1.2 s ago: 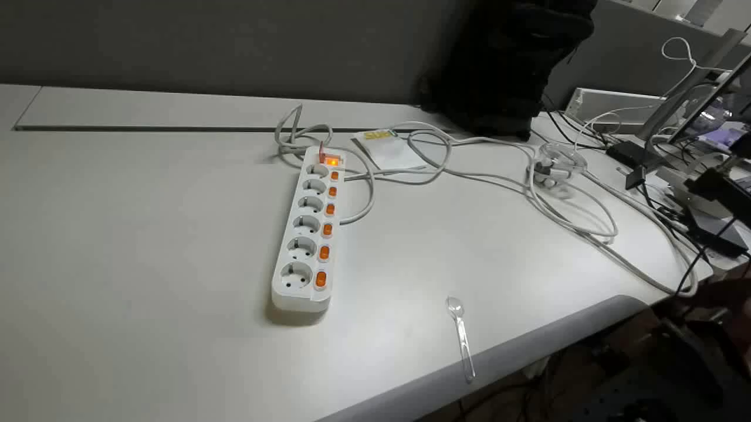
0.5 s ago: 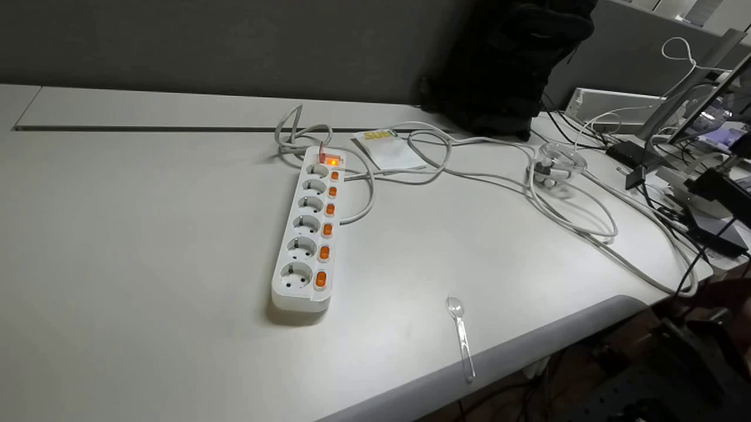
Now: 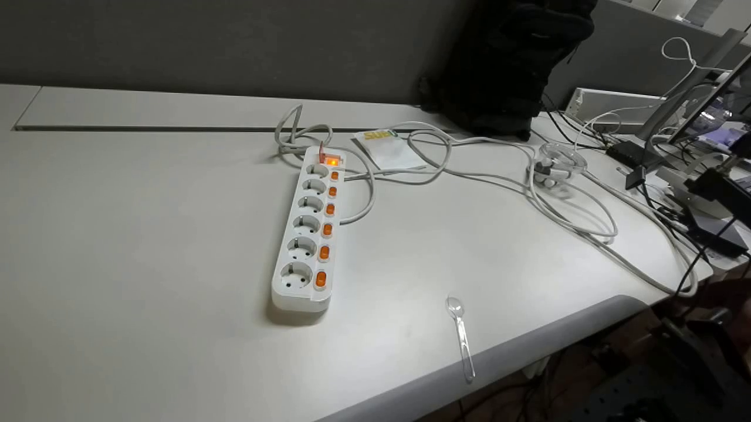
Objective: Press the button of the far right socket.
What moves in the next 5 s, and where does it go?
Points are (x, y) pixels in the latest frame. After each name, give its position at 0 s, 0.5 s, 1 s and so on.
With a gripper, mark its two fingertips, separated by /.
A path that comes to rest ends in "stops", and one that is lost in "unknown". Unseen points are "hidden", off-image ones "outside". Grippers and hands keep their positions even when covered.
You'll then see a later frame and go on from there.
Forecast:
robot gripper: outside outside (479, 55)/(488, 59) (421, 105)/(429, 108) (383, 132)/(390, 133) (374, 130)/(382, 131) (357, 142)/(364, 143) (339, 154)/(345, 155) (336, 160)/(342, 161) (337, 166)/(342, 167) (336, 172)/(340, 173)

